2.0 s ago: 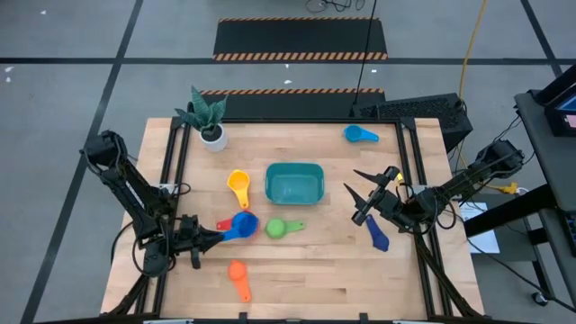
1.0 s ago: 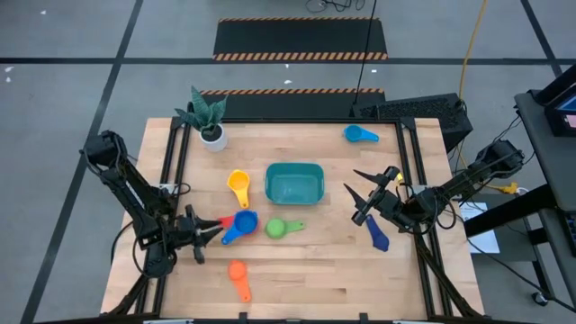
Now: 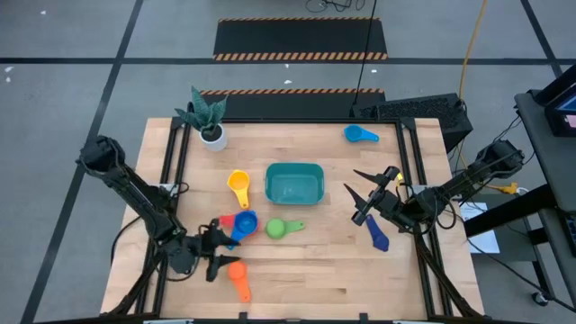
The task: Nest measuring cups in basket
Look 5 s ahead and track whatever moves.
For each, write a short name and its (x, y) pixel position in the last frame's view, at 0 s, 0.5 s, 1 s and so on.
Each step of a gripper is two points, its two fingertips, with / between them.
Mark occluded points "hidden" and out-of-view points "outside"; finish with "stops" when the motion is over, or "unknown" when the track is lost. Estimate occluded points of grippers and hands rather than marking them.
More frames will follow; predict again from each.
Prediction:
red measuring cup: (241, 223) (241, 223) (242, 221) (242, 221) (242, 221) (242, 221) (242, 221) (242, 221) (243, 221) (249, 221) (255, 231)
robot's left gripper: (240, 246)/(240, 259) (241, 252)/(241, 255) (233, 236)/(234, 238) (227, 223)/(228, 225) (227, 225)/(227, 228) (225, 208)/(228, 218) (225, 204)/(227, 222) (227, 207)/(227, 220) (229, 213)/(229, 224) (236, 214)/(237, 223) (239, 224)/(239, 233)

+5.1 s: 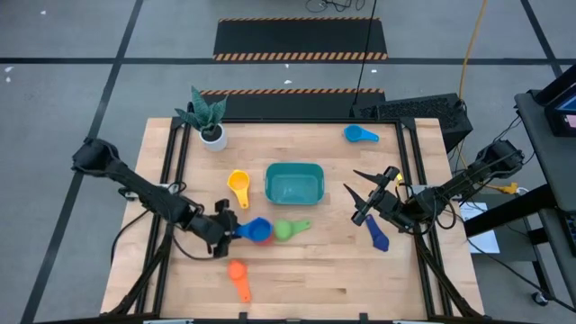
blue measuring cup: (255, 230) (266, 243) stops
red measuring cup: (256, 234) (266, 245) stops
yellow measuring cup: (239, 186) (239, 186) (239, 186) (239, 186) (239, 186) (239, 186) (239, 186) (240, 186) (242, 184) (246, 186) (257, 210)
robot's left gripper: (242, 228)/(241, 237) (254, 238)/(253, 247) (255, 237)/(253, 249) (252, 235)/(252, 250) (245, 190)/(250, 204) (244, 173)/(248, 182) (237, 187)/(239, 196) (237, 186)/(237, 200) (238, 184)/(238, 193) (245, 189)/(245, 190) (256, 214)/(256, 215)
robot's right gripper: (344, 183)/(353, 171) (344, 183)/(353, 171) (338, 192)/(345, 179) (329, 205)/(334, 192) (322, 226)/(321, 214) (313, 229)/(309, 219) (309, 238)/(305, 227) (309, 238)/(305, 227) (309, 238)/(305, 227) (309, 237)/(305, 226) (305, 235)/(302, 224)

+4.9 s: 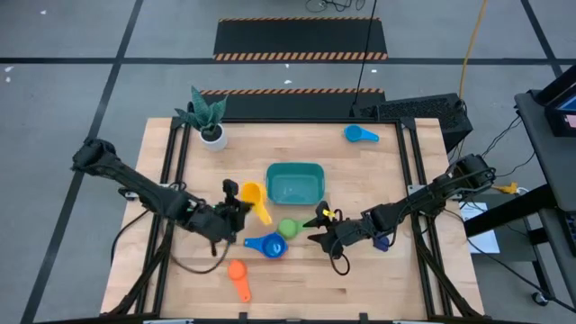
yellow measuring cup: (256, 199) (261, 255) (266, 265) (271, 274) (270, 281) (273, 282) (275, 282) (280, 287) (283, 291) stops
robot's left gripper: (255, 205)/(255, 206) (255, 259)/(255, 260) (263, 279)/(262, 279) (264, 277)/(263, 278) (264, 284)/(263, 284) (266, 284)/(266, 284) (270, 284)/(269, 285) (272, 288)/(271, 288) (279, 292)/(278, 292) stops
robot's right gripper: (307, 236)/(304, 225) (299, 242)/(299, 229) (304, 265)/(299, 249) (304, 264)/(298, 248) (301, 266)/(295, 248) (294, 268)/(288, 252) (294, 269)/(288, 252) (295, 269)/(288, 253) (298, 274)/(293, 264) (296, 271)/(292, 263) (294, 268)/(293, 267)

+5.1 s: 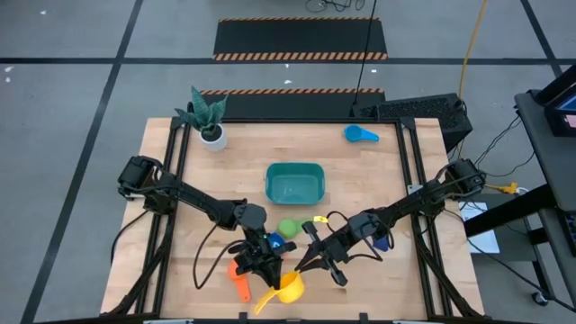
yellow measuring cup: (284, 290) (290, 285) (296, 277) (300, 273) (304, 256) (304, 239) (297, 223) (298, 214) (297, 232) (292, 255) (282, 270)
robot's left gripper: (279, 290)/(278, 291) (285, 287)/(284, 287) (297, 274)/(294, 277) (306, 264)/(295, 273) (297, 260)/(296, 261) (297, 245)/(297, 245) (291, 229)/(291, 230) (292, 220)/(292, 221) (292, 239)/(292, 239) (286, 256)/(285, 257) (278, 273)/(277, 274)
robot's right gripper: (294, 267)/(294, 267) (298, 264)/(297, 264) (302, 253)/(302, 253) (305, 251)/(305, 251) (306, 238)/(306, 238) (310, 216)/(310, 216) (316, 203)/(316, 198) (317, 224)/(317, 216) (319, 228)/(320, 221) (312, 253)/(310, 244) (310, 266)/(305, 256)

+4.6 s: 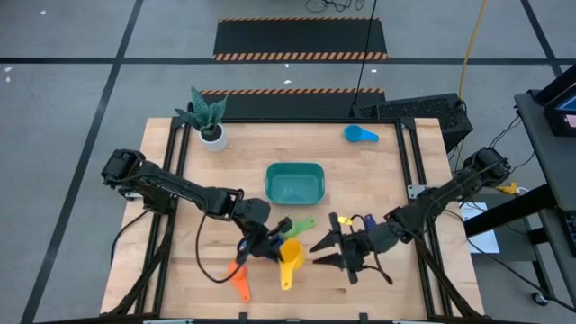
yellow measuring cup: (291, 259) (279, 273) (269, 283) (260, 288) (258, 288) (258, 287) (264, 281) (272, 275) (281, 263) (291, 251) (303, 240)
robot's left gripper: (282, 264)/(281, 265) (276, 275)/(275, 276) (258, 287)/(258, 287) (254, 289)/(254, 289) (253, 288)/(253, 288) (252, 286)/(251, 286) (249, 285)/(248, 285) (263, 277)/(263, 277) (276, 261)/(275, 261) (277, 260)/(276, 261) (283, 254)/(282, 256)
robot's right gripper: (313, 261)/(309, 251) (309, 270)/(304, 260) (302, 273)/(296, 263) (289, 280)/(284, 269) (288, 279)/(283, 269) (285, 275)/(280, 265) (281, 281)/(276, 271) (287, 268)/(283, 259) (292, 267)/(289, 254) (287, 267)/(285, 259) (288, 263)/(288, 263)

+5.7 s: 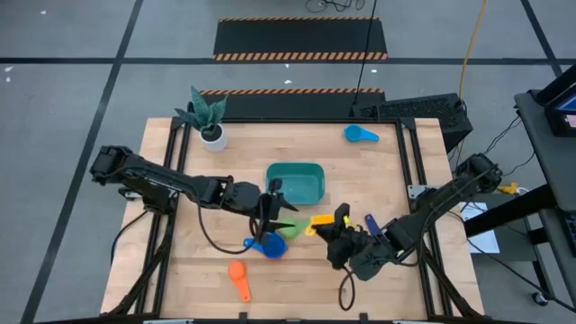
yellow measuring cup: (320, 224) (321, 222) (322, 220) (322, 219) (320, 219) (313, 217) (296, 215) (286, 215) (289, 217) (293, 219) (295, 220)
robot's left gripper: (298, 211)/(295, 225) (307, 199)/(306, 214) (311, 202)/(311, 218) (310, 206)/(310, 214) (309, 208)/(309, 210) (306, 209)/(306, 209) (276, 201)/(276, 201) (257, 206)/(257, 206) (266, 209)/(266, 209) (269, 210)/(269, 211) (265, 198)/(268, 211)
robot's right gripper: (313, 227)/(313, 227) (314, 211)/(314, 211) (315, 211)/(315, 211) (314, 210)/(314, 210) (312, 211)/(312, 211) (317, 218)/(319, 211) (330, 227)/(331, 215) (315, 223)/(316, 210) (316, 227)/(316, 217) (316, 223)/(316, 220) (322, 213)/(322, 213)

